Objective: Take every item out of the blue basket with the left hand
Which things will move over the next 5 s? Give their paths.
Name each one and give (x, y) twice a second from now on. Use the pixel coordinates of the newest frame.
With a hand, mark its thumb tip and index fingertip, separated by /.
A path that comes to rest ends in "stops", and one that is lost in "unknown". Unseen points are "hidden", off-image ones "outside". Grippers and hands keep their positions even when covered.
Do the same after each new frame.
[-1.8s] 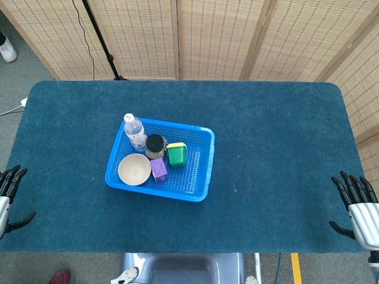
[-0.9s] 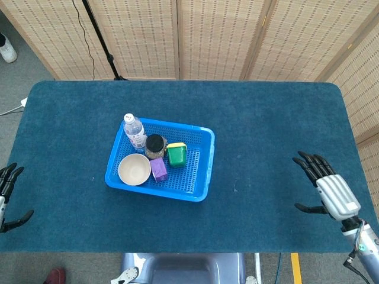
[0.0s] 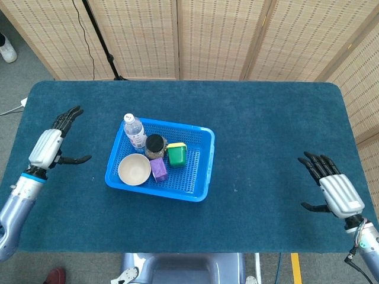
clear plastic water bottle: (136, 134) (136, 134) (135, 130) (134, 127) (98, 99) (84, 105) (102, 110) (110, 102) stops
left robot hand: (91, 156)/(83, 111) (118, 141)/(111, 99) (130, 135)/(127, 107) (140, 127)/(139, 112) (102, 101)/(100, 83) (89, 103)/(85, 89) (103, 107)/(95, 84) (110, 110)/(96, 74) (122, 137)/(123, 100) (134, 161)/(149, 128) (146, 161)/(161, 130)
right robot hand: (301, 204)/(298, 159) (324, 203)/(330, 160) (326, 202)/(332, 159) (327, 202)/(333, 158) (326, 204)/(332, 159) (323, 204)/(326, 160) (321, 204)/(324, 161) (322, 204)/(325, 160) (323, 204)/(328, 160) (325, 204)/(331, 159) (327, 203)/(332, 159)

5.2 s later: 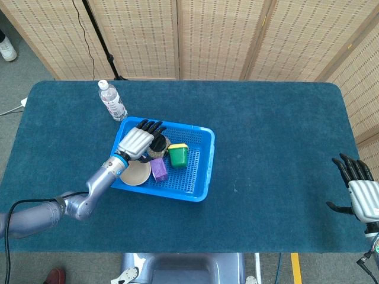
jar with black lid: (158, 146) (158, 146) (158, 146) (158, 146) (158, 146) (159, 145) (154, 137) (121, 125) (95, 133) (102, 137) (103, 137)
left robot hand: (152, 159)/(166, 128) (157, 160)/(173, 131) (157, 158)/(172, 129) (156, 158)/(170, 129) (159, 158)/(172, 134) (159, 156)/(168, 137) (153, 148)/(160, 130) (120, 138)/(125, 118) (95, 142)/(98, 122) (105, 146)/(109, 120) (130, 165)/(141, 127)
right robot hand: (327, 202)/(332, 159) (327, 202)/(333, 159) (327, 202)/(332, 159) (327, 202)/(333, 159) (327, 202)/(333, 159) (327, 203)/(332, 159) (326, 204)/(332, 159) (324, 206)/(329, 161) (321, 209)/(324, 164) stops

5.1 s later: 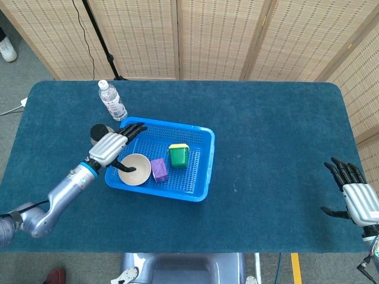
green container with yellow rim: (179, 155) (179, 155) (178, 157) (164, 148) (114, 145) (79, 159) (91, 164) hidden (93, 163) stops
purple carton: (159, 170) (159, 170) (159, 170) (159, 170) (159, 170) (159, 170) (159, 170) (159, 170) (159, 170) (159, 168) (158, 162)
left robot hand: (136, 169)/(147, 128) (164, 174)/(177, 137) (175, 170)/(186, 144) (163, 162)/(172, 135) (115, 160)/(120, 129) (81, 172)/(81, 141) (100, 177)/(102, 136) (135, 179)/(144, 136) (154, 181)/(167, 145) (156, 178)/(167, 152) (156, 173)/(164, 151)

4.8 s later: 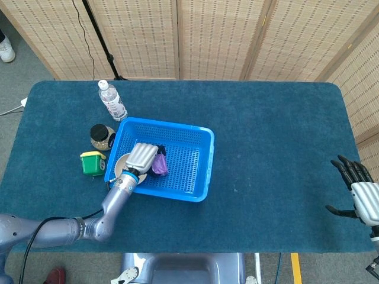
purple carton: (159, 164) (156, 157) (137, 155) (98, 171) (70, 191) (85, 198) stops
beige bowl: (131, 169) (134, 165) (136, 163) (136, 163) (136, 163) (136, 163) (136, 163) (136, 163) (144, 165) (148, 161) (147, 164)
left robot hand: (156, 175)/(165, 154) (155, 169)/(162, 147) (137, 168)/(142, 144) (97, 185)/(102, 159) (69, 203)/(76, 180) (84, 198)/(89, 157) (119, 176)/(138, 145) (146, 166)/(163, 140) (149, 166)/(162, 150) (151, 160)/(161, 148) (150, 164)/(165, 151)
right robot hand: (326, 206)/(331, 161) (325, 208)/(330, 162) (323, 210)/(328, 164) (320, 214)/(323, 168) (320, 214)/(323, 168) (321, 214)/(323, 168) (324, 212)/(328, 166) (327, 209)/(332, 164) (328, 208)/(333, 163) (327, 208)/(333, 163) (326, 210)/(331, 165)

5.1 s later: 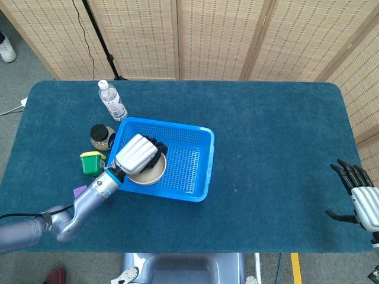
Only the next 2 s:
beige bowl: (146, 166) (152, 217) (151, 238) (154, 228) (152, 228)
left robot hand: (150, 167)/(166, 154) (161, 217)/(177, 213) (161, 238)/(178, 237) (163, 229)/(181, 227) (159, 233)/(189, 227)

